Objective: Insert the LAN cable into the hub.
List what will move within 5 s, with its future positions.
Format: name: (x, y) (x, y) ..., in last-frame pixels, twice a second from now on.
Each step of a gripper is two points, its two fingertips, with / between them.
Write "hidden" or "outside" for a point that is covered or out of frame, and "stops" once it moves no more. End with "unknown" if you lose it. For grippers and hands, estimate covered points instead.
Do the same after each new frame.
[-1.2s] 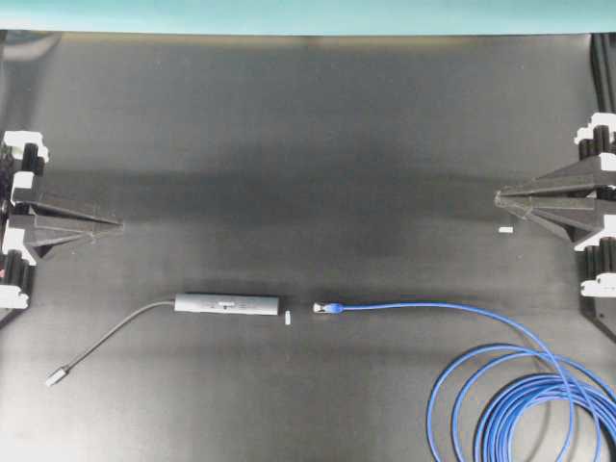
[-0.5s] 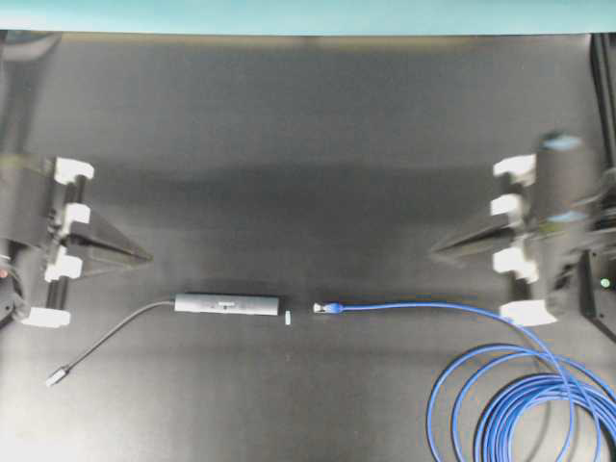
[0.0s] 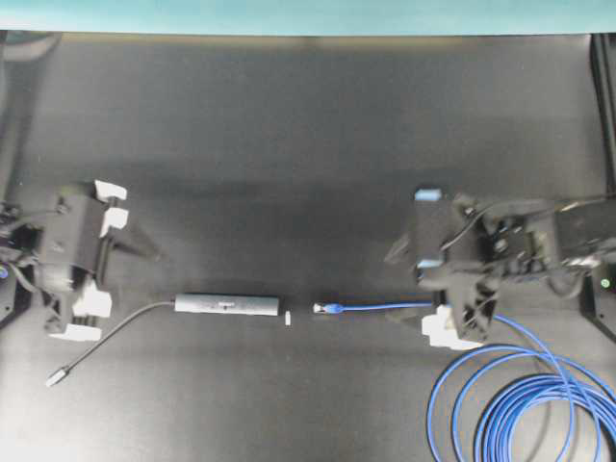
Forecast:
grey USB hub: (227, 304) (227, 304) (227, 304) (227, 304) (228, 304) (230, 302) (232, 301) (229, 304) (233, 301) (239, 297) (240, 295)
blue LAN cable plug: (328, 308) (328, 308) (328, 308) (328, 308) (328, 308) (328, 308) (328, 308) (329, 309) (325, 311) (315, 310) (311, 304)
robot's left gripper: (190, 257)/(183, 295) (220, 263)/(210, 323) (228, 272)/(221, 326) (240, 267)/(237, 317) (244, 297)/(242, 318) (255, 287)/(253, 310) (255, 286)/(252, 309) (252, 290)/(250, 313) (253, 289)/(250, 312) (267, 283)/(264, 307) (268, 284)/(265, 307)
robot's right gripper: (383, 315)/(380, 248) (359, 322)/(357, 259) (353, 323)/(350, 259) (351, 322)/(352, 259) (352, 322)/(353, 259) (345, 330)/(345, 270) (328, 337)/(330, 283) (329, 317)/(330, 302) (331, 320)/(331, 304) (306, 318)/(307, 302) (300, 305)/(301, 289)

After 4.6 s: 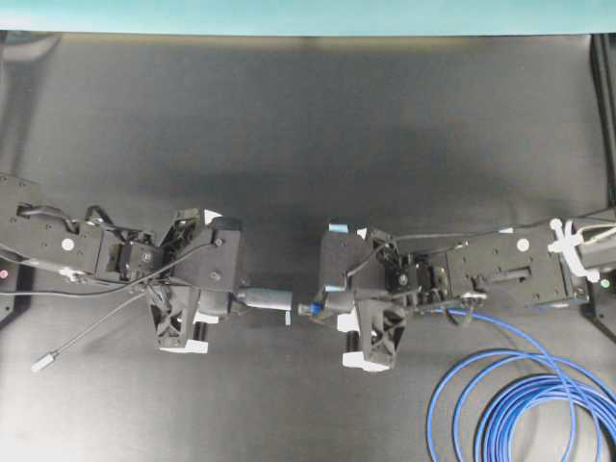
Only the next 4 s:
grey USB hub: (240, 296) (241, 294) (242, 292) (246, 292) (250, 294) (251, 295) (252, 296) (250, 295) (243, 293)
blue LAN cable plug: (313, 309) (310, 303) (307, 296) (309, 299) (309, 301) (309, 302) (310, 303) (307, 302) (300, 299)
robot's left gripper: (267, 284)/(264, 307) (268, 283)/(265, 307) (270, 278)/(268, 301) (279, 278)/(277, 302) (283, 280)/(281, 303) (287, 283)/(284, 307) (289, 284)/(286, 307) (285, 286)/(282, 309) (271, 278)/(268, 301)
robot's right gripper: (306, 316)/(307, 300) (299, 304)/(300, 288) (298, 304)/(299, 288) (295, 304)/(297, 288) (295, 304)/(296, 288) (293, 305)/(294, 290) (294, 307)/(295, 291) (297, 325)/(303, 265) (331, 349)/(334, 287)

